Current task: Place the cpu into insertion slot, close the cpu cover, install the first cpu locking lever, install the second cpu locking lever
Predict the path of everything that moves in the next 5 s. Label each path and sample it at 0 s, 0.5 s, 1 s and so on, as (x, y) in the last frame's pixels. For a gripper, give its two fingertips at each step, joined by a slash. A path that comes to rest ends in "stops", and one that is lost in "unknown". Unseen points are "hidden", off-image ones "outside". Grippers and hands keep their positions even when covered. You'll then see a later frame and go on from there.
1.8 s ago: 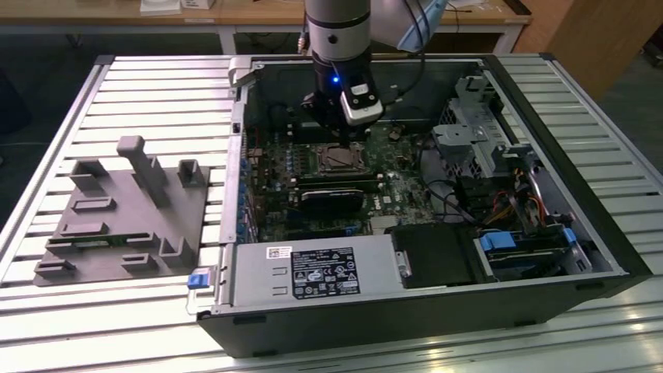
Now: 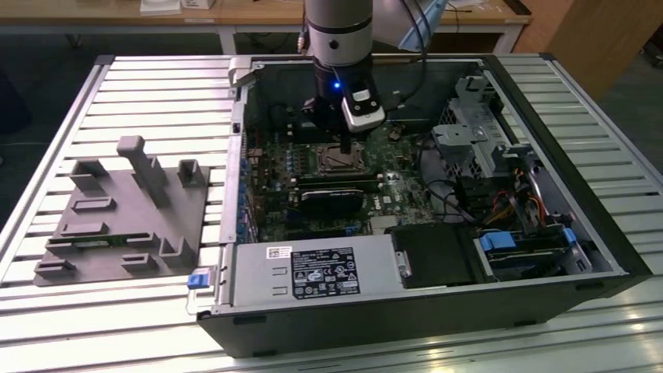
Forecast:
metal cpu locking lever: (350, 162) (350, 162) (350, 162) (350, 162) (349, 162) (347, 164) (344, 166) (342, 168) stops
gripper: (347, 155)/(347, 155) (348, 160)/(348, 160) (349, 165)/(349, 165) (348, 166)/(348, 166) (347, 166)/(347, 166) (343, 168)/(343, 168) (337, 171)/(336, 171) (333, 174)/(332, 174) stops

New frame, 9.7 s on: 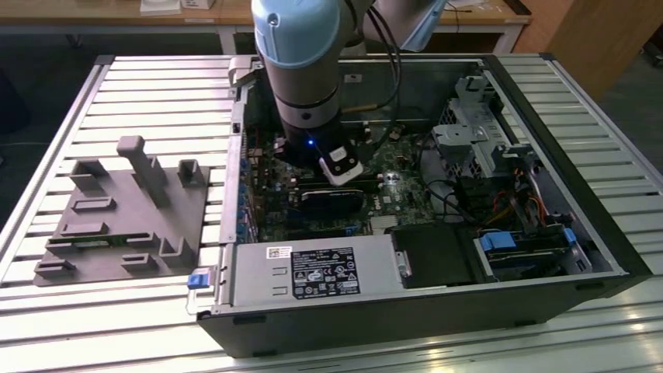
gripper: (320, 178)/(320, 178) (320, 179)/(320, 179) (320, 177)/(320, 177) (320, 175)/(319, 175) (320, 176)/(319, 176) (320, 176)/(319, 176) (320, 174)/(319, 174) (320, 167)/(320, 167) stops

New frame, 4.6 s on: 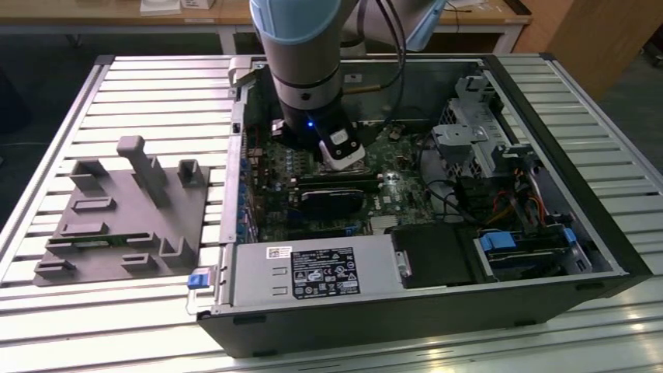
gripper: (320, 162)/(320, 162) (320, 162)/(320, 162) (322, 161)/(322, 161) (327, 161)/(327, 161) (332, 160)/(331, 160) (336, 159)/(335, 159) (338, 160)/(337, 160) stops

